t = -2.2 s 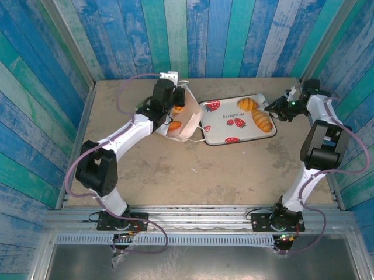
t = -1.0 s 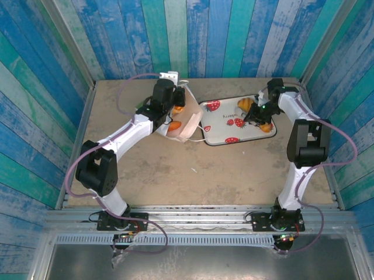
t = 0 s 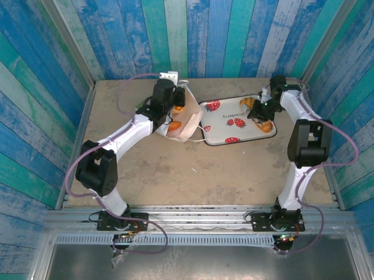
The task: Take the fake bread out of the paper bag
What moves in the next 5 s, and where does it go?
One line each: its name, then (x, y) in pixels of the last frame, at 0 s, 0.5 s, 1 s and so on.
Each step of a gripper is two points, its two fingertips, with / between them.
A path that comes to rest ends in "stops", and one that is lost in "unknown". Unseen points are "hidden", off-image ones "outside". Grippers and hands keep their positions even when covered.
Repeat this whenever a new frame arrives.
white-tipped tongs: (251, 116) (250, 117) (244, 118) (229, 123) (207, 128) (196, 126) (191, 123) (186, 120) (183, 117) (184, 117) (185, 120)
robot's right gripper: (248, 117)/(253, 119) (246, 117)/(251, 120) (243, 119)/(248, 121) (228, 130)/(233, 132) (203, 134)/(207, 136) (192, 129)/(197, 132) (187, 124)/(192, 128) (184, 123)/(190, 127) (182, 120)/(188, 125) (182, 121)/(188, 126) (183, 124)/(187, 127)

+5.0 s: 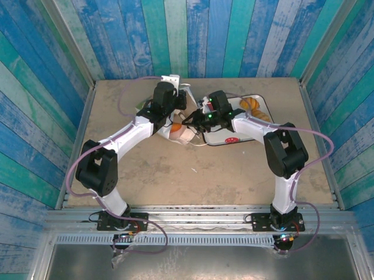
white-tipped tongs: (185, 120) (191, 121) (196, 125) (201, 128) (205, 130) (207, 131) (208, 130) (217, 128) (231, 122) (245, 117) (252, 118)
long bread loaf: hidden (172, 107) (179, 108) (183, 109) (186, 109) (188, 109) (189, 106) (199, 102) (215, 94) (231, 86) (239, 89)
robot's left gripper: (183, 92)/(183, 92) (181, 91)/(181, 91) (180, 90)/(180, 91) (180, 87)/(180, 87) (176, 85)/(176, 85) stops
robot's right gripper: (183, 124)/(187, 127) (188, 125)/(193, 127) (196, 130)/(201, 131) (199, 133)/(204, 133) (205, 135)/(210, 135) (205, 135)/(209, 135) (202, 137)/(206, 137) (213, 133)/(218, 133) (222, 128)/(226, 128) (236, 121)/(239, 123) (252, 119)/(255, 122)

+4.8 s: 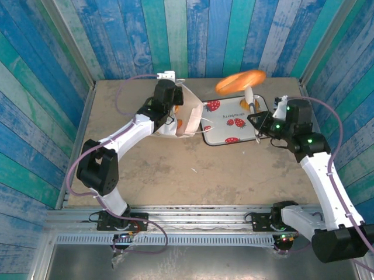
paper bag: (172, 113) (169, 113) (167, 114) (166, 114) (166, 115) (166, 115) (166, 115) (166, 115) (166, 115) (167, 117) (167, 119)
white-tipped tongs: (253, 113) (250, 124) (237, 127) (233, 121) (233, 122) (233, 123) (233, 122) (233, 121) (234, 122) (216, 132) (202, 139)
long bread loaf: (241, 82) (236, 100) (224, 107) (221, 103) (219, 105) stops
flat orange bread: (173, 123) (170, 124) (168, 125) (168, 125) (167, 125) (167, 125) (167, 125) (167, 126) (168, 126) (169, 127) (168, 129)
robot's left gripper: (175, 87)/(175, 87) (175, 90)/(175, 90) (175, 92)/(175, 92) (174, 92)/(175, 92) (175, 92)/(175, 92) (175, 92)/(175, 92) (175, 92)/(175, 92) (176, 93)/(176, 93) (178, 93)/(178, 93) (179, 95)/(179, 95) (178, 96)/(179, 96)
robot's right gripper: (249, 117)/(252, 119) (245, 128)/(248, 130) (234, 129)/(236, 132) (230, 123)/(233, 126) (229, 124)/(231, 127) (229, 127)/(231, 130) (229, 125)/(232, 129) (232, 124)/(236, 129) (233, 125)/(236, 129) (211, 140)/(216, 141) (197, 152)/(203, 153)

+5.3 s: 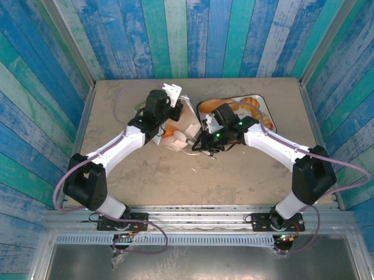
paper bag: (167, 121) (167, 122) (167, 123) (166, 123) (165, 123) (164, 122) (163, 121) (161, 119) (159, 118) stops
white-tipped tongs: (193, 144) (189, 142) (187, 141) (185, 141) (184, 140) (189, 138) (194, 135) (205, 133) (224, 128) (242, 125) (249, 127)
flat orange bread: (167, 130) (166, 131) (165, 132) (165, 131) (165, 130) (169, 128) (173, 126) (180, 121) (200, 111) hidden hidden
robot's left gripper: (180, 100)/(180, 100) (181, 103)/(181, 103) (181, 103)/(181, 103) (182, 105)/(182, 105) (182, 105)/(182, 106) (182, 105)/(182, 105) (177, 103)/(177, 103) (173, 98)/(173, 98) (169, 97)/(169, 97) (167, 98)/(167, 98) (166, 98)/(166, 98)
robot's right gripper: (193, 149)/(199, 150) (188, 144)/(193, 147) (187, 146)/(193, 149) (185, 146)/(191, 151) (182, 144)/(189, 149) (183, 145)/(187, 148) (190, 139)/(194, 141) (203, 142)/(207, 142) (219, 132)/(224, 132) (247, 129)/(253, 128) (254, 132)/(259, 130)

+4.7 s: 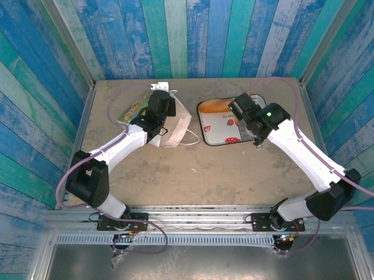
white-tipped tongs: (249, 126) (248, 127) (247, 128) (244, 129) (240, 129) (235, 129) (233, 129) (237, 127) (239, 126) (237, 128) (235, 129)
oblong ridged bread roll: hidden hidden (262, 121) (262, 121) (262, 121) (262, 121) (263, 120) (266, 114) stops
robot's right gripper: (251, 129)/(257, 127) (255, 133)/(260, 131) (255, 135)/(259, 132) (244, 136)/(248, 132) (230, 143)/(237, 138) (223, 141)/(229, 138) (226, 143)/(231, 142) (232, 140)/(236, 138) (236, 137)/(240, 135) (240, 133)/(245, 133) (233, 136)/(238, 135)

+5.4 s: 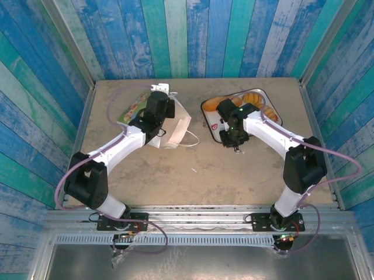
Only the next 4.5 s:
strawberry-print tray: (241, 116) (239, 117) (236, 120) stops
white-tipped tongs: (233, 131) (226, 132) (220, 132) (217, 134) (208, 139) (195, 139) (185, 133) (182, 128) (179, 129) (176, 129)
round striped bun: (252, 99) (252, 102) (252, 105) stops
oblong ridged bread roll: (268, 113) (265, 118) (262, 122) stops
robot's left gripper: (167, 100)/(167, 100) (167, 100)/(167, 100) (167, 101)/(167, 101) (170, 104)/(170, 105) (173, 102)/(173, 102) (174, 99)/(174, 99) (176, 99)/(176, 99) (176, 101)/(176, 101) stops
robot's right gripper: (228, 145)/(232, 144) (220, 149)/(225, 148) (213, 148)/(217, 146) (215, 146)/(220, 145) (211, 144)/(215, 144) (192, 146)/(195, 147) (183, 137)/(186, 139) (180, 132)/(184, 134) (177, 134)/(181, 137) (174, 134)/(179, 138)

